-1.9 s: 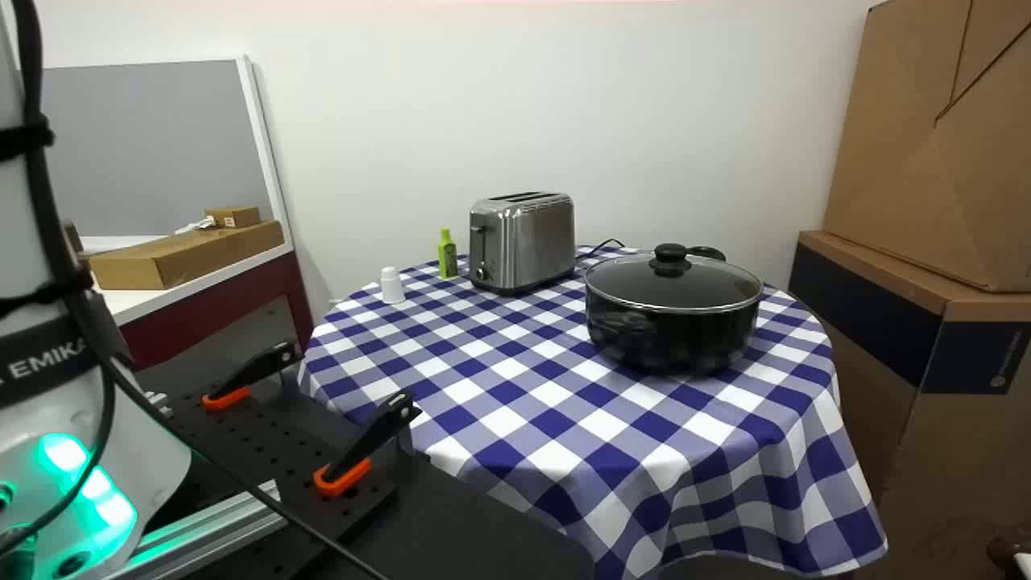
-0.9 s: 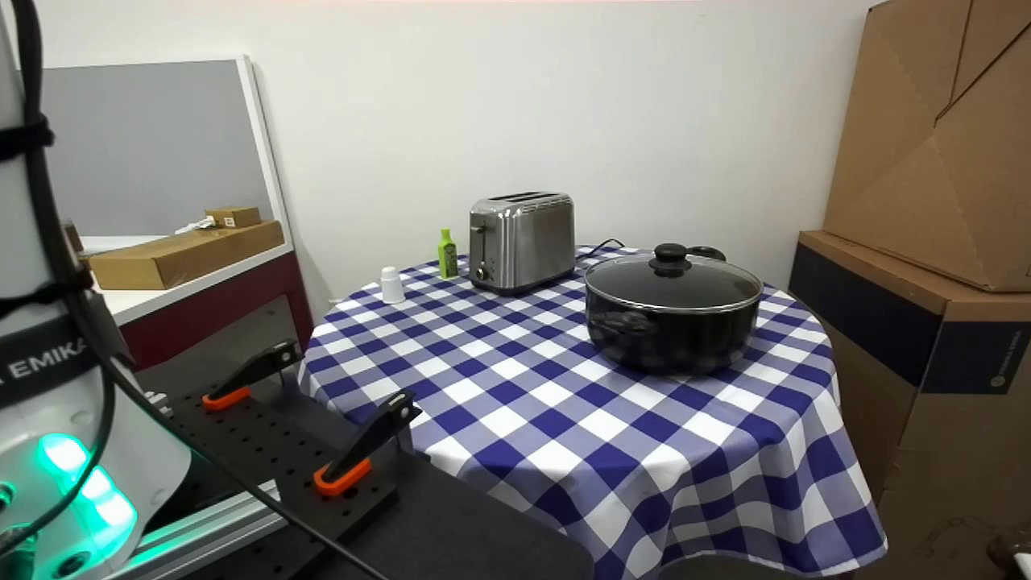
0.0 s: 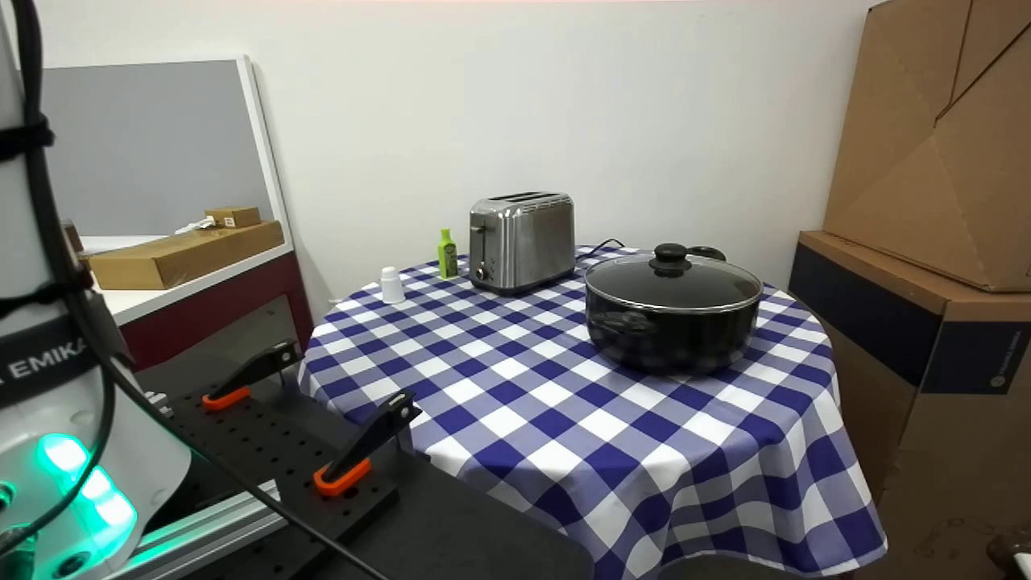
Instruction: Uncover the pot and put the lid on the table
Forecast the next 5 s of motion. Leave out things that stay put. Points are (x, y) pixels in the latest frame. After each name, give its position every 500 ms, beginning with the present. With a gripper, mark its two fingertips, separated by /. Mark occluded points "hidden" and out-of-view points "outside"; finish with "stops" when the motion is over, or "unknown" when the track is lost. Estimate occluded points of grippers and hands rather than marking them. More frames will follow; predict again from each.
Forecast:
gripper: outside outside outside/(373, 8) (540, 27)/(497, 42) (635, 83)/(585, 94) (660, 156)/(608, 159) (677, 206)/(625, 205) (689, 222)/(636, 219) (691, 243)/(639, 239) (701, 251)/(651, 247) (693, 260)/(656, 256)

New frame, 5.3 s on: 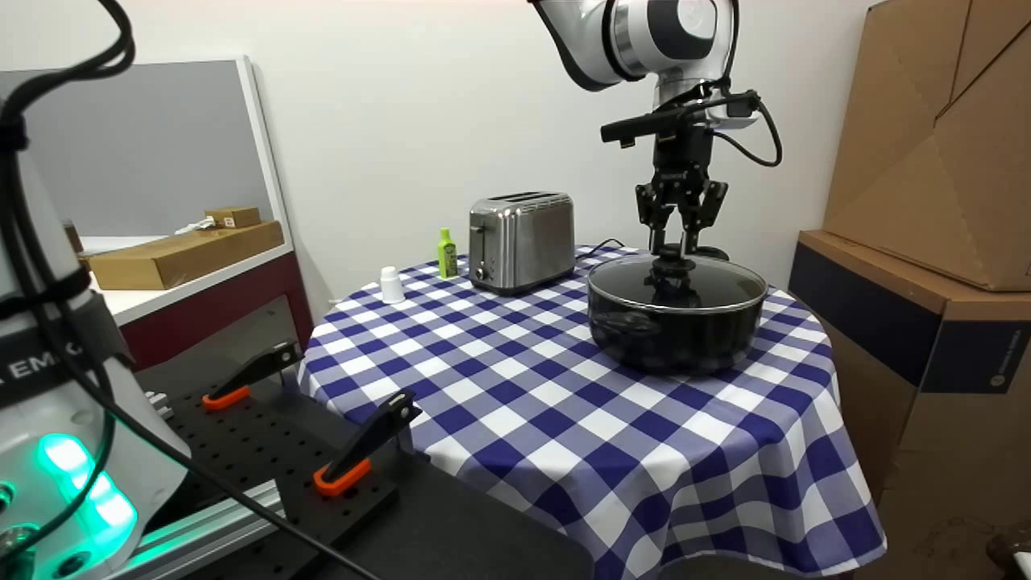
glass lid with black knob: (677, 282) (651, 252) (621, 217) (534, 221) (497, 265) (499, 295) (501, 325) (501, 331) stops
gripper: (686, 259)/(660, 256) (685, 251)/(658, 249) (641, 197)/(616, 197) (544, 203)/(521, 202) (511, 243)/(489, 242) (515, 274)/(492, 273) (514, 304)/(490, 304) (519, 303)/(485, 302) (525, 275)/(481, 273) (531, 191)/(487, 191) (497, 132)/(450, 137)

